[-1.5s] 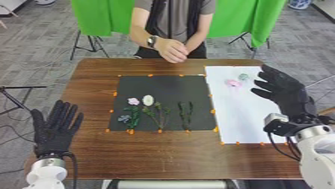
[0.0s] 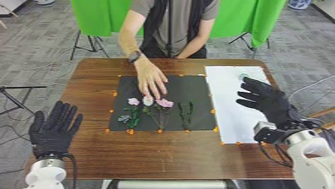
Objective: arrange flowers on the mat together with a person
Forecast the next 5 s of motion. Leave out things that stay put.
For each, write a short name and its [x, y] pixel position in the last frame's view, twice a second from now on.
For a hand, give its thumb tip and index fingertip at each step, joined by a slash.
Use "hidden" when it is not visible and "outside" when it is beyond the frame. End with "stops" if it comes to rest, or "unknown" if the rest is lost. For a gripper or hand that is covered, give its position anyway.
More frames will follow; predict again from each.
pale blue flower head: hidden hidden hidden hidden [262, 84] hidden hidden [194, 92] [184, 105] [186, 106] [188, 108]
left robot hand: [39, 112]/[59, 102] [40, 113]/[60, 103] [41, 114]/[61, 104] [46, 115]/[65, 105] [50, 115]/[69, 105] [52, 115]/[71, 104] [53, 115]/[72, 104] [56, 113]/[74, 104] [57, 112]/[75, 103] [56, 113]/[74, 104] [53, 113]/[72, 104]
right robot hand: [256, 106]/[237, 101] [251, 95]/[241, 86] [245, 85]/[246, 71] [249, 80]/[256, 67] [257, 86]/[262, 78] [247, 91]/[248, 84] [222, 86]/[224, 78] [192, 94]/[192, 86] [181, 107]/[181, 98] [181, 107]/[181, 97] [186, 104]/[186, 92]
human hand on the left: [166, 81]/[165, 93] [157, 71]/[153, 80] [147, 62]/[141, 67] [143, 58]/[137, 62] stops

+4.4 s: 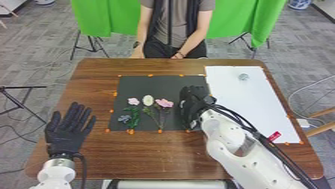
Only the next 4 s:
grey-green flower head: [243, 77] [243, 77] [243, 77] [243, 77] [243, 77] [243, 77] [232, 87] [207, 112] [204, 113]
left robot hand: [57, 112]/[74, 103] [53, 113]/[73, 104] [51, 113]/[71, 103] [48, 113]/[68, 103] [44, 113]/[65, 102] stops
right robot hand: [181, 107]/[181, 98] [182, 106]/[182, 94] [203, 94]/[203, 84] [225, 82]/[225, 73] [251, 84]/[241, 77] [259, 102]/[241, 96] [254, 104]/[235, 98] stops
human hand on the left: [143, 58]/[137, 62] [143, 58]/[137, 62] [144, 58]/[137, 62] [144, 57]/[138, 62] [152, 50]/[148, 55] [223, 71]/[229, 66] [230, 87]/[237, 85] [200, 89]/[205, 91] [187, 57]/[191, 59]

